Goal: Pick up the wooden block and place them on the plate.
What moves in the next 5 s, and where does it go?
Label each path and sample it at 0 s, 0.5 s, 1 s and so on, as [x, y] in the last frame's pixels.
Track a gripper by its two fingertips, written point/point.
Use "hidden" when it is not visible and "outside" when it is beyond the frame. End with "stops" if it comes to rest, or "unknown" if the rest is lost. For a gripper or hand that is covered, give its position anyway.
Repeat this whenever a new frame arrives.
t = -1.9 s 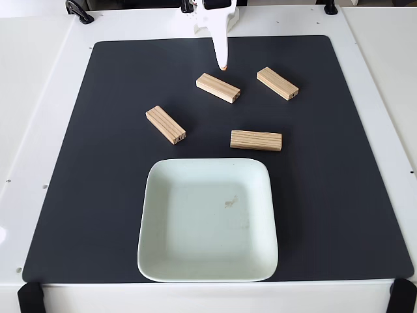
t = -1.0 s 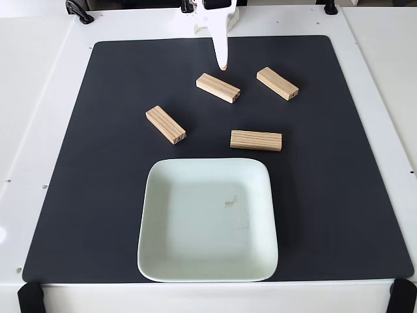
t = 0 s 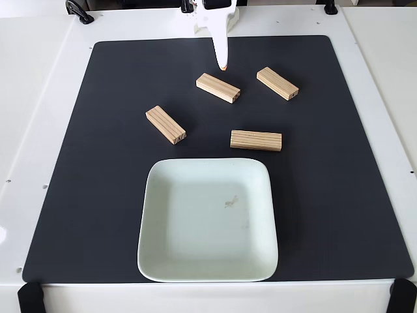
gripper: [223, 71]/[223, 71] [222, 71]/[222, 71] [222, 71]/[222, 71] [222, 71]/[222, 71] [223, 71]/[223, 71] [222, 71]/[222, 71] [204, 48]/[204, 48] [170, 54]/[170, 54] [175, 95]/[172, 96] [177, 96]/[139, 122] [184, 105]/[150, 133]

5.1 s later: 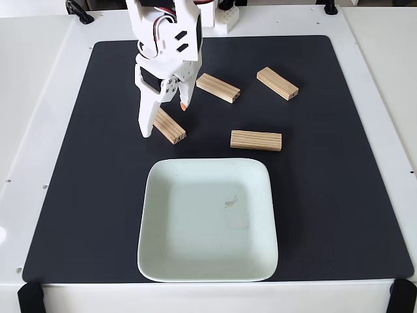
wooden block: [166, 125] [166, 125] [166, 125] [172, 115] [188, 93] [209, 106] [211, 180] [213, 238] [213, 237] [210, 234] [205, 230]
gripper: [184, 106]/[151, 134] [180, 115]/[146, 142] [179, 116]/[156, 134] [179, 114]/[171, 120] [191, 89]/[185, 95] [214, 98]/[216, 101] [212, 202]/[216, 206] [215, 244]/[217, 249] [215, 243]/[217, 249] [215, 230]/[220, 254] [214, 208]/[220, 229]

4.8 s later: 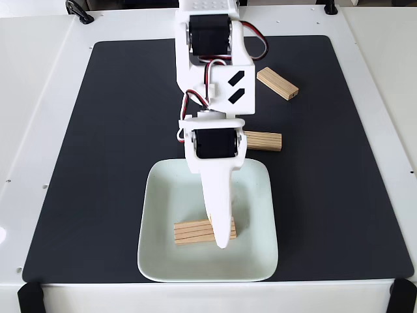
gripper: [215, 227]/[221, 252] [230, 148]/[230, 149] [234, 80]/[234, 80] [230, 77]/[230, 77] [227, 76]/[227, 76] [225, 68]/[225, 68] [219, 67]/[215, 70] [217, 67]/[197, 87] [218, 75]/[199, 95] [220, 79]/[202, 99] [220, 79]/[215, 85]

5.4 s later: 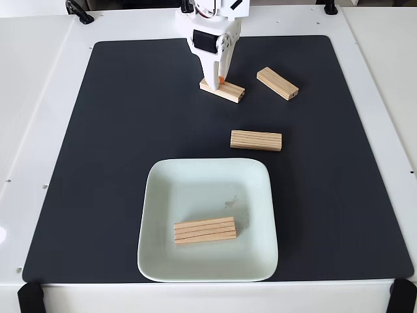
wooden block: [222, 89] [224, 86] [225, 83] [227, 80] [223, 86] [222, 89] [222, 89] [222, 89] [222, 88] [228, 78] [225, 96]
gripper: [220, 79]/[215, 84] [222, 74]/[197, 105] [225, 67]/[202, 99] [223, 68]/[198, 100] [221, 71]/[194, 102] [222, 70]/[196, 101] [227, 71]/[205, 105] [227, 77]/[205, 110] [227, 80]/[222, 87] [231, 79]/[226, 85] [233, 82]/[230, 85]

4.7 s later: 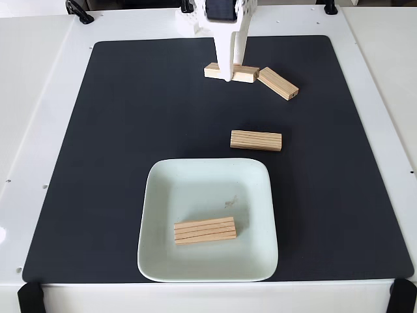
wooden block: [231, 72] [221, 112] [212, 210] [203, 221] [194, 232] [193, 239] [196, 244] stops
gripper: [237, 74]/[231, 79] [222, 118]/[221, 123] [214, 210]/[214, 215] [199, 233]/[199, 239] [192, 237]/[192, 244] [194, 239]/[193, 261] [197, 216]/[198, 238] [249, 115]/[249, 115] [259, 81]/[259, 81] [263, 114]/[263, 114] [258, 117]/[256, 133]

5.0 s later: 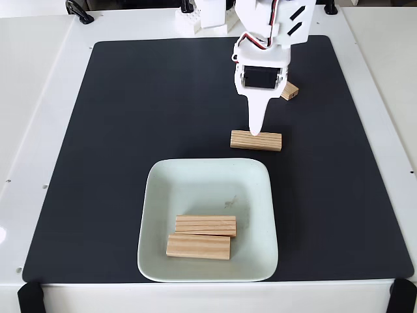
wooden block: [256, 140] [256, 140] [256, 140] [257, 142] [257, 142] [256, 144] [256, 124] [244, 102] [224, 87] [216, 157] [213, 188]
gripper: [258, 117]/[256, 133] [254, 118]/[250, 144] [253, 121]/[249, 146] [255, 128]/[251, 153] [256, 135]/[252, 160] [256, 135]/[252, 160] [254, 132]/[252, 140] [260, 67]/[261, 75] [221, 91]/[221, 98] [212, 162]/[212, 169] [212, 191]/[213, 198]

